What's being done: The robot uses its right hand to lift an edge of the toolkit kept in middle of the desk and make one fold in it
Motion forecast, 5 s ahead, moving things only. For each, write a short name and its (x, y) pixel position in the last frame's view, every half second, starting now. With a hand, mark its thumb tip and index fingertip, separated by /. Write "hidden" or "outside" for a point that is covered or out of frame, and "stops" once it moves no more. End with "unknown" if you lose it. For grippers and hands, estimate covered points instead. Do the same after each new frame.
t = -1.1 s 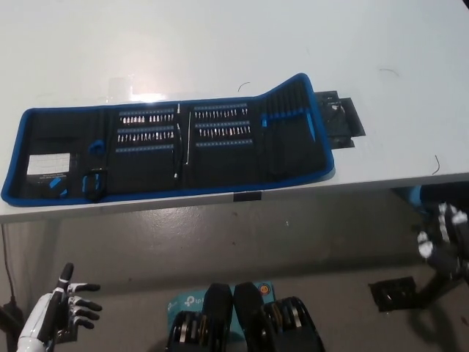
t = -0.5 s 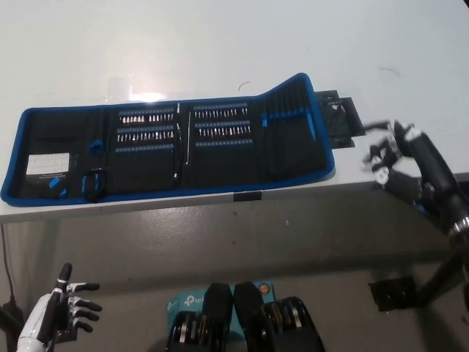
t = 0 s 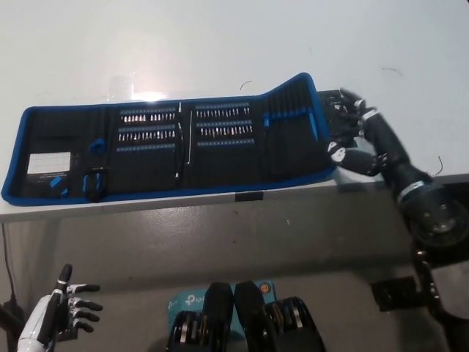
black toolkit case with blue trim: (170, 149) (170, 149) (165, 149) (152, 149) (145, 148) (145, 147) (129, 142) (114, 152) (111, 157) stops
left robot hand: (69, 265)/(100, 288) (73, 265)/(105, 289) (74, 264)/(106, 287) (78, 259)/(109, 283) (82, 252)/(113, 276) (85, 252)/(115, 275) (87, 254)/(116, 276) (91, 250)/(119, 273) stops
right robot hand: (328, 141)/(341, 90) (323, 150)/(345, 110) (313, 147)/(338, 112) (279, 149)/(301, 116) (275, 148)/(290, 121) (270, 137)/(283, 116) (233, 97)/(238, 77) (197, 142)/(191, 124) (192, 173)/(182, 155) (193, 177)/(182, 144) (192, 181)/(180, 126)

